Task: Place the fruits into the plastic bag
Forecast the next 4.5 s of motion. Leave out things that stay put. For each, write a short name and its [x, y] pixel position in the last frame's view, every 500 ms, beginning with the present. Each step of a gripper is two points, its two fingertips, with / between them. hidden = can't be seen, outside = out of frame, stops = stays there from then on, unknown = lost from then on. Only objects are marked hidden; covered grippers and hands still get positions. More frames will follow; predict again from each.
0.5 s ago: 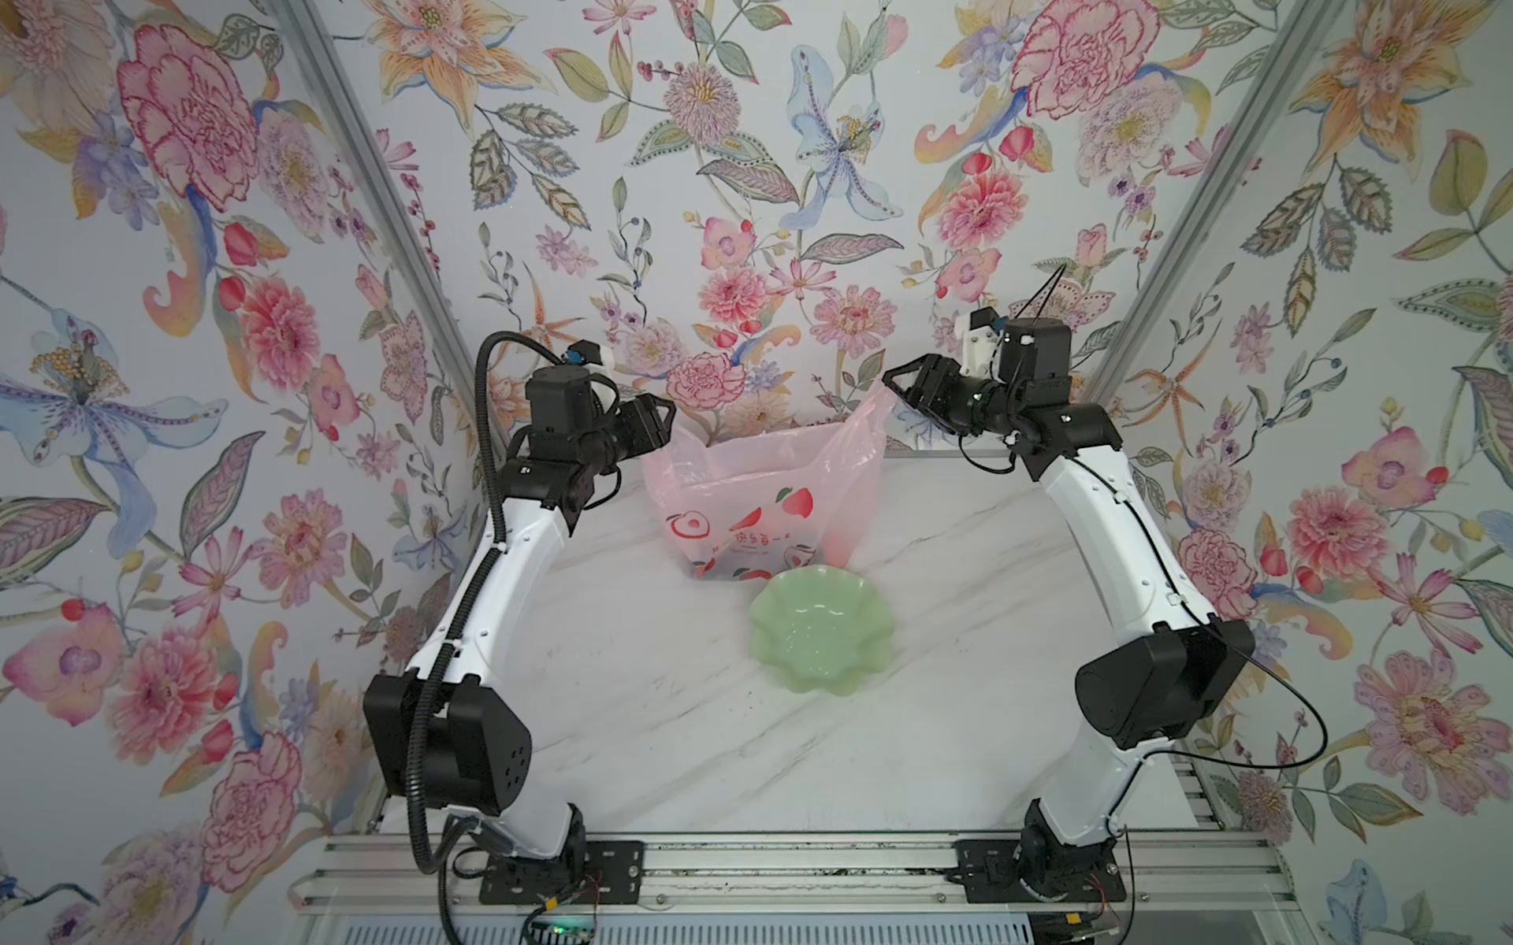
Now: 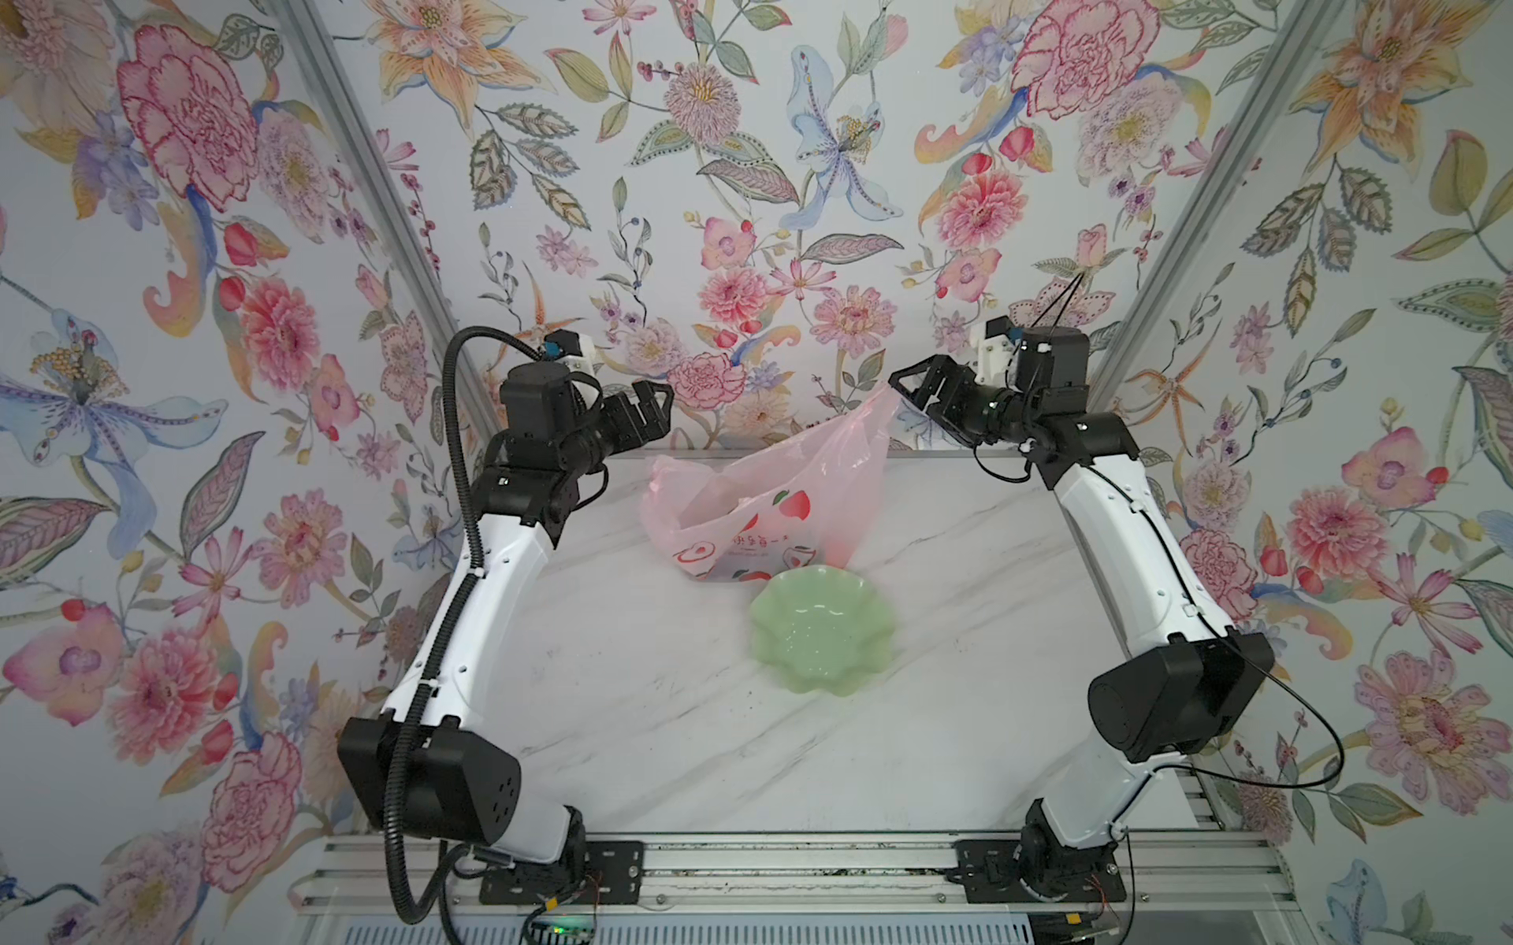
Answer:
robot's left gripper: [615, 408]/[669, 390] [595, 421]/[649, 400] [585, 460]/[636, 430] [508, 488]/[572, 458] [491, 585]/[558, 559] [502, 591]/[568, 572] [517, 585]/[581, 570] [531, 591]/[594, 582] stops
robot's right gripper: [893, 378]/[928, 409] [902, 410]/[938, 441] [904, 468]/[952, 491] [1010, 499]/[1076, 510] [970, 583]/[1025, 588] stops

